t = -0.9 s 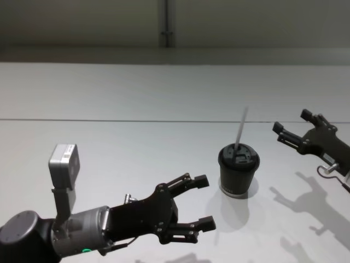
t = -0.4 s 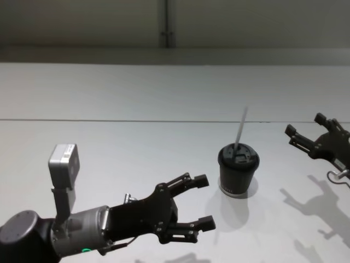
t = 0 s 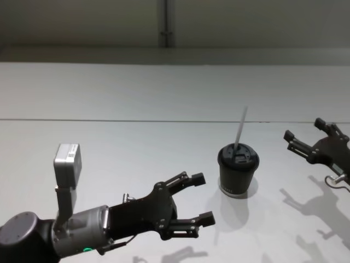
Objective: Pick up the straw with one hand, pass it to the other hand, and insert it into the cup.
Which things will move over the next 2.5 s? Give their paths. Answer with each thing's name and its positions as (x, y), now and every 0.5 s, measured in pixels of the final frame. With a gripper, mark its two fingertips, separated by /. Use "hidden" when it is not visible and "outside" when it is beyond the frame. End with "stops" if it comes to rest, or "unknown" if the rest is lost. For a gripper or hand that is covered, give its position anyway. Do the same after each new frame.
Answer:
left gripper: (202, 178)/(212, 218) (189, 173)/(206, 206) (170, 168)/(191, 196) (149, 162)/(174, 187) (129, 157)/(156, 178) (104, 151)/(135, 169)
right gripper: (287, 134)/(318, 122) (288, 147)/(320, 132) (292, 159)/(326, 141) stops

